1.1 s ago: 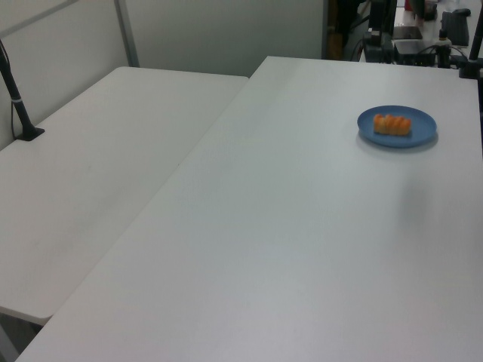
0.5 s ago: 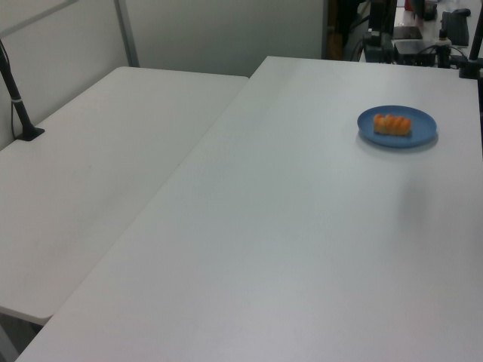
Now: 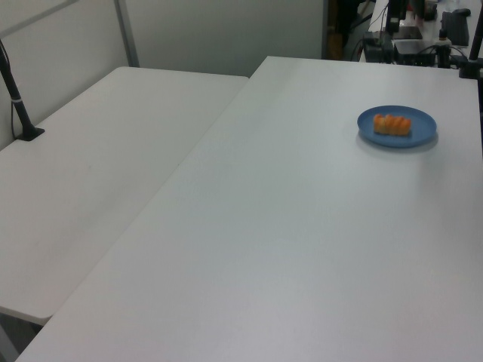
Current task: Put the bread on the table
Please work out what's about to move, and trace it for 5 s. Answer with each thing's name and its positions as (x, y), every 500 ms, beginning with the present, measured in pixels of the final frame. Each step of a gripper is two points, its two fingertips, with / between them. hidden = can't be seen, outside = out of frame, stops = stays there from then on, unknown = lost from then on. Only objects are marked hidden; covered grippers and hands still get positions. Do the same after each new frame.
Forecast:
golden bread roll: (392, 125) (392, 125) (392, 125) (392, 125) (392, 125) (393, 124) (396, 106) (384, 93) (387, 109) (407, 129) (396, 163)
gripper: (400, 20)/(393, 33) (410, 35)/(403, 47) (402, 83)/(395, 97) (398, 107)/(392, 122) (396, 116)/(393, 128) (395, 123)/(393, 131) (399, 106)/(397, 111) (386, 95)/(384, 101) (388, 109)/(387, 115) (408, 129)/(408, 136) (398, 162)/(398, 170)

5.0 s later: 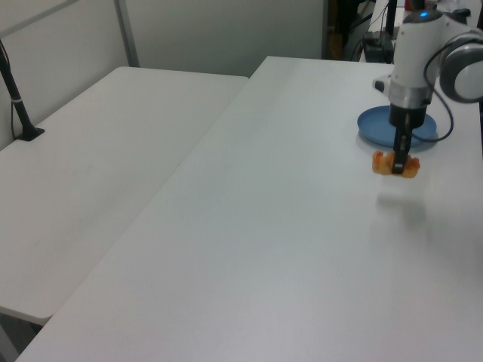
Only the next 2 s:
golden bread roll: (395, 164) (390, 186) stops
gripper: (398, 163)/(397, 171) (393, 182)/(392, 194) (392, 177)/(390, 198) (384, 141)/(380, 161) (381, 82)/(374, 99)

